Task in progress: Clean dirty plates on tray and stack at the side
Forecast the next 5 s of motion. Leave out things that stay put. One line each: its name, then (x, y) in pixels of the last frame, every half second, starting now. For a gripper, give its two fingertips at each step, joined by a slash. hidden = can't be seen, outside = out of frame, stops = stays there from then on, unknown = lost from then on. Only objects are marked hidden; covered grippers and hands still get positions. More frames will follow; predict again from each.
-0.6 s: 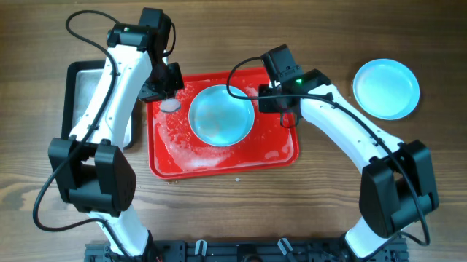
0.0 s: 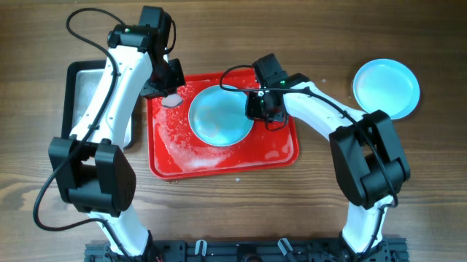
light blue plate: (221, 115) (256, 96) (291, 78) (339, 67) (403, 83) (391, 87) (386, 88) stops
pink sponge: (171, 100) hidden hidden hidden (89, 132) (89, 132) hidden hidden hidden (89, 132) (89, 132)
robot's left gripper: (171, 92)/(171, 92) (113, 101)/(113, 101) (89, 119)/(122, 104) (156, 85)/(194, 78) (168, 86)/(205, 81) (168, 86)/(205, 81) (162, 88)/(201, 83) (157, 95)/(197, 90) (76, 70)/(122, 60) (100, 126)/(140, 125) (114, 135)/(151, 134)
robot's right gripper: (250, 115)/(255, 116) (258, 106)/(258, 106) (319, 76)/(320, 76) (379, 77)/(379, 77) (422, 113)/(423, 113) (405, 99)/(415, 112) (345, 56)/(364, 62) (316, 58)/(352, 64) stops

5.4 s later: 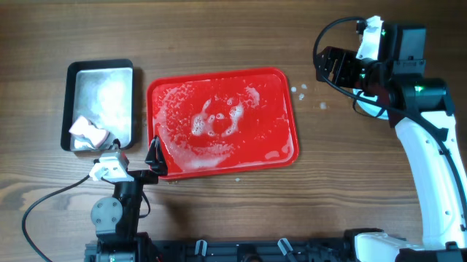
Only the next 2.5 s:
robot's right gripper: (316, 59)/(352, 64) (321, 57)/(359, 63) (337, 126)/(378, 123) (333, 133)/(370, 132) stops

